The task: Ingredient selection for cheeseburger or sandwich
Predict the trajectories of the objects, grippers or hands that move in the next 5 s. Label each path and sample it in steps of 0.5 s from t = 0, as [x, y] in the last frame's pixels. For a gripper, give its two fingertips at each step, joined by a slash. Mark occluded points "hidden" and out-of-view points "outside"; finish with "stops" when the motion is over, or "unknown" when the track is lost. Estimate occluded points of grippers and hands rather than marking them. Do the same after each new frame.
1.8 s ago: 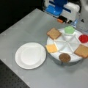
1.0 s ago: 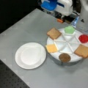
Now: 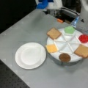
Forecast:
robot gripper: [46, 14]/[56, 15] [47, 16]/[55, 16] [47, 19]/[54, 18] [46, 24]/[53, 22] [46, 28]/[52, 26] [47, 30]/[53, 27] [48, 32]/[54, 28] [49, 32]/[55, 28] [49, 32]/[56, 27] stops

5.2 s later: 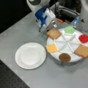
bread slice: [54, 34] [54, 34] [54, 34] [54, 34] [54, 33] [54, 33] [54, 33] [50, 30] [44, 28] [34, 31] [23, 38]
robot gripper: [49, 32]/[56, 27] [49, 32]/[56, 27] [49, 32]/[56, 27] [49, 32]/[56, 27] [50, 31]/[55, 28] [51, 31]/[54, 28] [51, 30]/[53, 29] [48, 27]/[50, 26] [42, 25]/[44, 24] [32, 28]/[34, 27] [21, 35]/[24, 34]

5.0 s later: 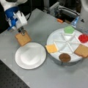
bread slice: [23, 38] [22, 43] [25, 49] [25, 52] [25, 53] [26, 54] [27, 55] [28, 57] stops
robot gripper: [21, 35]/[24, 34] [20, 39]/[23, 39] [23, 46]/[25, 46] [23, 49]/[25, 49] [23, 49]/[25, 49] [23, 49]/[26, 49] [22, 49]/[27, 48] [22, 49]/[28, 47] [21, 46]/[27, 45] [23, 41]/[29, 41] [27, 34]/[34, 36]

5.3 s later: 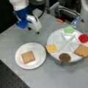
robot gripper: [30, 30]/[38, 33] [39, 27]/[48, 31] [47, 25]/[57, 30] [52, 26]/[63, 31] [57, 31]/[69, 37] [58, 34]/[69, 40] [59, 36]/[71, 42] [60, 38]/[72, 44] [61, 38]/[72, 44] [62, 39]/[73, 45] [63, 39]/[74, 45]

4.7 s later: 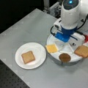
bread slice: [83, 51] [83, 51] [83, 51] [83, 51] [83, 49] [84, 46] [84, 43] [83, 39] [82, 36] [81, 35] [81, 35]
yellow cheese slice: [52, 48] [52, 48] [52, 48] [52, 49] [53, 50] [56, 53] [59, 55] [64, 56] [69, 57] [70, 57] [70, 57]
brown burger patty: [65, 58] [65, 58] [65, 58] [65, 58] [68, 58] [72, 57] [77, 56] [80, 53] [83, 51] [84, 50] [84, 50]
robot gripper: [63, 39]/[74, 45] [63, 39]/[74, 45] [63, 39]/[74, 46] [62, 41]/[73, 47] [62, 42]/[73, 46] [60, 43]/[73, 44] [60, 43]/[73, 42] [61, 44]/[72, 41] [61, 44]/[72, 39] [60, 42]/[71, 38] [58, 39]/[70, 36]

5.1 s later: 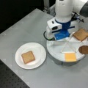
robot gripper: [58, 39]/[70, 35] [54, 33]/[69, 32] [47, 28]/[61, 29] [46, 26]/[58, 28] [45, 26]/[55, 28] [44, 28]/[52, 29] [44, 30]/[52, 30] [45, 31]/[52, 30] [46, 32]/[53, 30] [46, 34]/[53, 30] [47, 35]/[54, 31]

